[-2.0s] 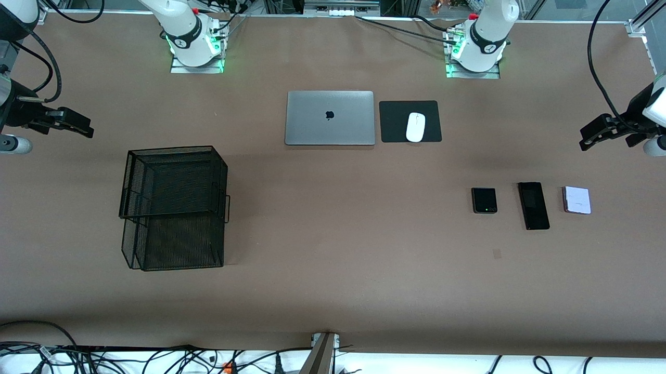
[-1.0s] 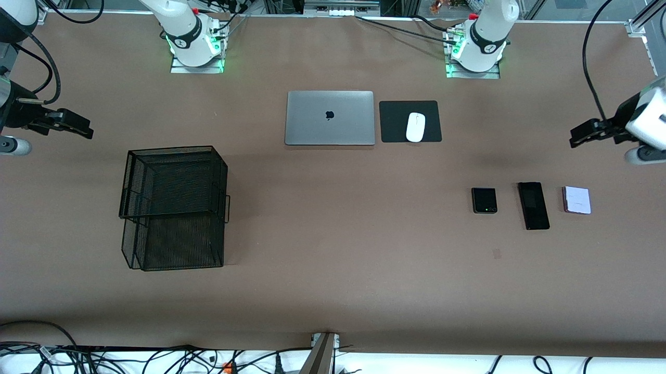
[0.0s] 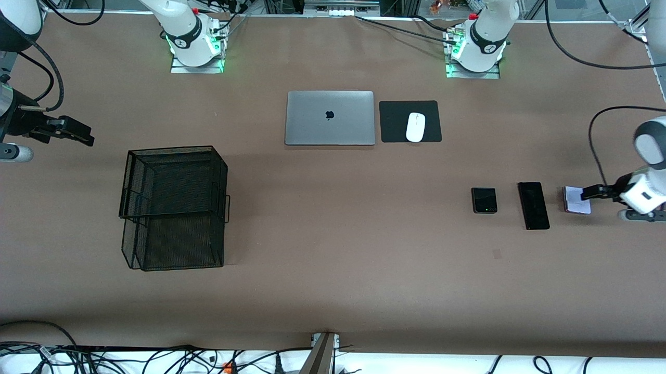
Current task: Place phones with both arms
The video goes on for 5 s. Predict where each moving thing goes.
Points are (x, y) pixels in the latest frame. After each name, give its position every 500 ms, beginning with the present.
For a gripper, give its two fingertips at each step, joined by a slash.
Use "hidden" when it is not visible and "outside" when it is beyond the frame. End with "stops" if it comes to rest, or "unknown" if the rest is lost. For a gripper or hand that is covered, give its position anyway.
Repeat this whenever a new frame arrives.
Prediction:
lavender folded phone: (576, 201) (576, 201) (579, 201) (583, 197) (505, 198) (391, 202) (355, 201) stops
robot's left gripper: (583, 198)/(612, 199) (569, 198)/(597, 200) (562, 199)/(587, 202) (571, 192)/(595, 198) (503, 190)/(529, 197) (364, 198)/(389, 202) (339, 197)/(363, 199) (372, 207)/(401, 205) (485, 213)/(515, 209) (528, 209)/(556, 209) (519, 209)/(545, 210)
robot's right gripper: (51, 140)/(90, 143) (50, 140)/(90, 143) (52, 141)/(91, 144) (52, 141)/(91, 144) (51, 141)/(91, 144) (51, 142)/(90, 144) (52, 142)/(92, 145) (73, 154)/(111, 154) (180, 173)/(215, 175) (304, 170)/(334, 175) (336, 173)/(363, 177)

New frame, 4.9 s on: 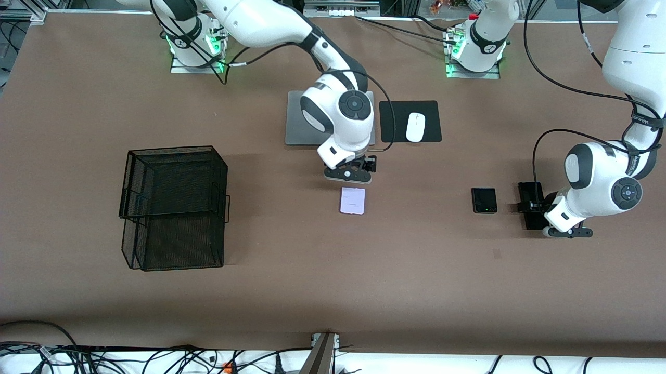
lavender folded phone: (353, 201) (353, 201) (353, 201) (346, 204) (306, 211) (208, 225) (169, 238) (177, 244) stops
long black smartphone: (534, 206) (534, 206) (535, 205) (539, 197) (507, 193) (416, 194) (367, 193) (356, 192) stops
robot's left gripper: (519, 209)/(545, 210) (520, 208)/(547, 210) (524, 207)/(546, 209) (526, 197)/(550, 199) (506, 194)/(532, 196) (397, 199)/(421, 198) (351, 195)/(372, 195) (345, 196)/(370, 195) (409, 200)/(439, 194) (490, 191)/(521, 190) (479, 198)/(507, 199)
robot's right gripper: (335, 171)/(363, 175) (335, 187)/(362, 192) (339, 197)/(366, 200) (342, 199)/(364, 201) (315, 198)/(341, 201) (200, 208)/(231, 209) (138, 240)/(166, 238) (163, 239)/(188, 237) (158, 241)/(188, 240) (151, 223)/(185, 222) (268, 190)/(302, 189)

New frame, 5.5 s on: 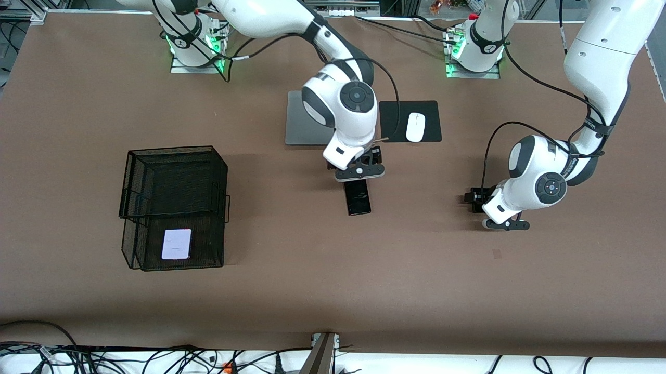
long black smartphone: (356, 191) (356, 191) (356, 191) (353, 193) (288, 188) (221, 182) (183, 179) stops
black folded phone: (484, 201) (485, 201) (488, 200) (508, 192) (448, 192) (386, 192) (348, 192) stops
robot's left gripper: (468, 200)/(494, 201) (474, 199)/(500, 202) (476, 199)/(498, 201) (497, 192)/(522, 194) (464, 183)/(491, 188) (367, 185)/(392, 186) (335, 191)/(357, 191) (342, 196)/(369, 195) (433, 189)/(467, 188) (524, 165)/(565, 173) (593, 122)/(638, 132)
robot's right gripper: (338, 172)/(367, 169) (341, 180)/(367, 176) (341, 185)/(366, 181) (340, 186)/(362, 183) (283, 176)/(311, 177) (178, 167)/(207, 167) (173, 168)/(198, 167) (165, 173)/(196, 171) (150, 164)/(186, 164) (241, 159)/(275, 165) (324, 170)/(354, 176)

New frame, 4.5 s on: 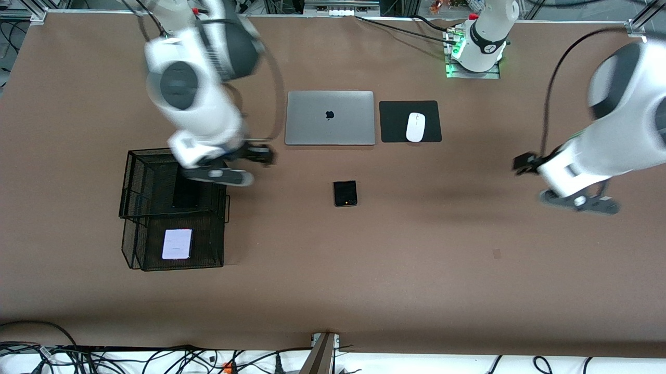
black folded phone: (344, 193) (344, 193) (344, 193) (345, 193) (346, 194) (335, 193) (290, 189) (176, 189) (164, 187) (151, 185) (147, 184)
robot's left gripper: (520, 169)/(560, 176) (590, 122)/(634, 132) (608, 145)/(656, 149) (577, 142)/(621, 149) (553, 155)/(596, 163) (565, 155)/(608, 162) (564, 152)/(607, 159) (565, 152)/(608, 159) (566, 152)/(609, 159) (563, 152)/(606, 159) (560, 152)/(603, 159)
robot's right gripper: (232, 159)/(266, 164) (321, 169)/(351, 175) (335, 183)/(363, 187) (332, 192)/(359, 193) (334, 195)/(356, 195) (327, 192)/(351, 194) (278, 187)/(307, 190) (171, 185)/(202, 184) (125, 176)/(153, 174) (127, 181)/(152, 179) (132, 186)/(158, 184)

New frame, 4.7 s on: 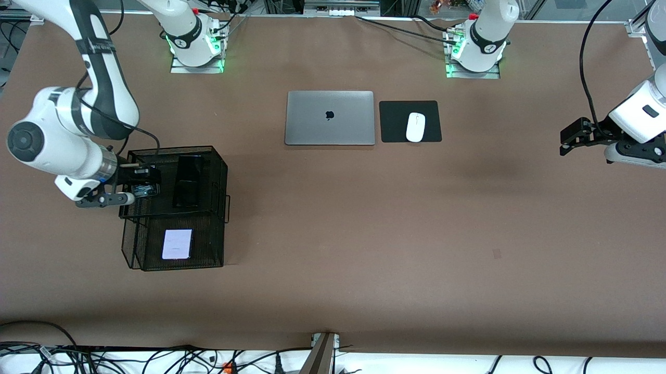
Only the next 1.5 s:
robot's right gripper: (133, 183)/(158, 181) (120, 190)/(151, 189) (77, 168)/(112, 168) (42, 128)/(82, 131)

